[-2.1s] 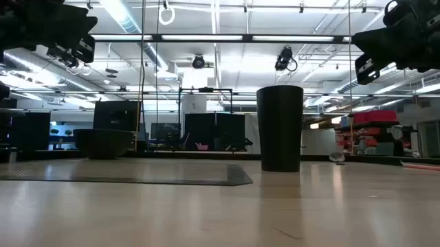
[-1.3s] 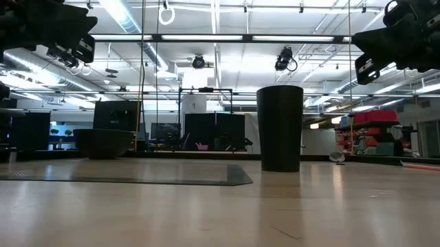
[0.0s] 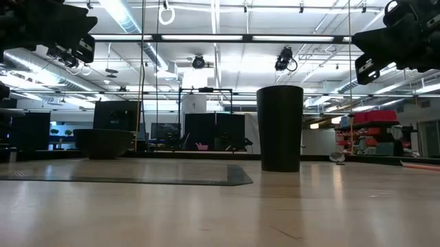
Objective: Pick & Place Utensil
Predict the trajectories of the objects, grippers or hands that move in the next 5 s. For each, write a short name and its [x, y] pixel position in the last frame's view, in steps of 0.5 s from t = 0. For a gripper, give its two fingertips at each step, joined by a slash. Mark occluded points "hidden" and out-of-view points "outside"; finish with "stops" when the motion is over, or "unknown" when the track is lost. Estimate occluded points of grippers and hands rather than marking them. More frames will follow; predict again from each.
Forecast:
tall dark cup: [280, 128] [280, 128] [280, 128] [280, 128] [280, 128] [280, 128] [280, 128] [279, 128] [277, 128] [272, 125] [258, 115]
robot's right gripper: [354, 38]/[352, 40] [354, 39]/[351, 40] [354, 2]/[352, 4] [340, 19]/[339, 20] [342, 12]/[337, 21] [347, 30]/[321, 56] [333, 78]/[312, 90] [313, 99]/[301, 109] [286, 102]/[276, 111] [265, 108]/[257, 116] [248, 84]/[245, 96]

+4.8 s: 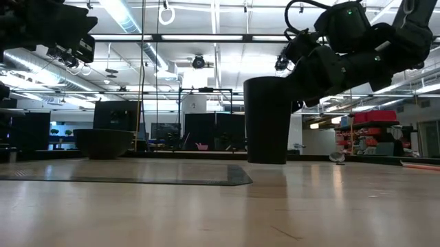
tall dark cup: [267, 120] [245, 108] [224, 101] [213, 118] [208, 125] [205, 125] [205, 126] [206, 129] stops
robot's right gripper: [258, 98]/[252, 108] [222, 79]/[230, 87] [204, 87]/[215, 96] [192, 104]/[205, 110] [191, 105]/[204, 111] [187, 110]/[201, 117] [188, 109]/[201, 115] [188, 112]/[202, 119] [195, 128]/[208, 132] [206, 136]/[216, 138] [245, 138]/[249, 139]

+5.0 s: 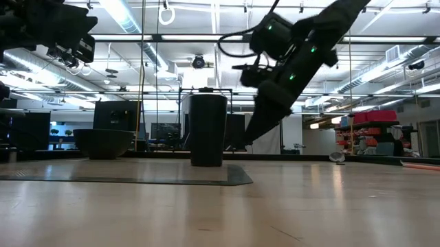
robot's left gripper: [96, 22]/[88, 16] [96, 22]/[88, 16] [96, 16]/[88, 10] [106, 24]/[100, 18] [120, 21]/[119, 16] [145, 51]/[150, 46] [128, 79]/[137, 77] [117, 113]/[128, 114] [112, 131]/[122, 133] [114, 137]/[121, 138] [113, 139]/[118, 141]
robot's right gripper: [245, 138]/[249, 139] [254, 76]/[257, 87] [246, 61]/[250, 76] [239, 61]/[245, 72] [239, 51]/[241, 65] [241, 35]/[240, 55] stops

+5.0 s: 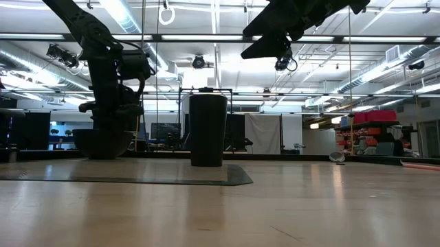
dark bowl: [103, 143] [102, 143] [100, 143] [97, 142] [104, 125] [111, 116] [111, 122] [113, 139] [116, 139] [112, 139] [111, 139]
robot's left gripper: [113, 139]/[118, 141] [114, 140]/[116, 141] [116, 141]/[116, 141] [112, 140]/[113, 141] [116, 123]/[116, 123] [115, 111]/[115, 111] [109, 115]/[109, 115] [101, 131]/[100, 131] [101, 132]/[101, 132] [93, 133]/[92, 133] [91, 134]/[82, 133]
robot's right gripper: [243, 34]/[241, 55] [242, 32]/[240, 54] [242, 32]/[240, 54] [241, 35]/[240, 56] [242, 40]/[242, 60] [245, 50]/[247, 67] [245, 49]/[247, 67] [244, 48]/[247, 67] stops

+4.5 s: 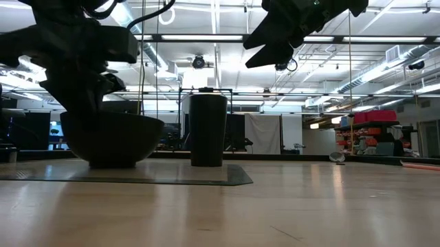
metal spoon: [337, 159] [337, 159] [337, 159] [337, 159] [337, 159] [337, 159] [337, 159] [336, 160] [327, 160] [329, 162] [330, 164]
robot's left gripper: [93, 133]/[92, 133] [91, 134]/[82, 133] [128, 93]/[122, 93] [146, 64]/[148, 65] stops
robot's right gripper: [243, 46]/[246, 65] [243, 46]/[246, 65] [248, 56]/[252, 73] [276, 107]/[300, 114] [304, 133]/[332, 135] [325, 159]/[344, 157] [330, 166]/[347, 165] [333, 168]/[342, 168] [332, 169]/[336, 169] [330, 169]/[335, 169] [356, 170]/[359, 171]

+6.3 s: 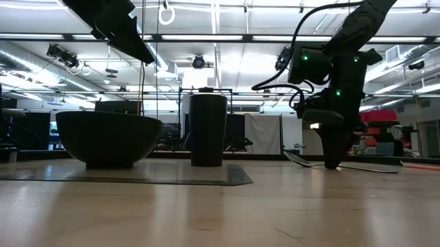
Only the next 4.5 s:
metal spoon: [338, 165] [337, 165] [335, 128] [294, 104] [253, 81] [218, 61] [207, 58] [197, 54] [178, 51] [128, 50]
robot's left gripper: [149, 61]/[152, 61] [149, 60]/[152, 61] [143, 52]/[145, 53] [130, 39]/[131, 38] [129, 22]/[123, 18] [173, 43]/[173, 48] [189, 59]/[190, 69] [194, 66]/[194, 67] [175, 59]/[175, 59] [127, 58]/[127, 58]
robot's right gripper: [331, 171]/[335, 171] [330, 171]/[330, 171] [334, 129]/[334, 129] [275, 74]/[275, 75] [218, 75]/[219, 76] [206, 63]/[207, 64] [195, 57]/[197, 58] [193, 57]/[194, 58] [199, 23]/[204, 32] [207, 2]/[212, 16]

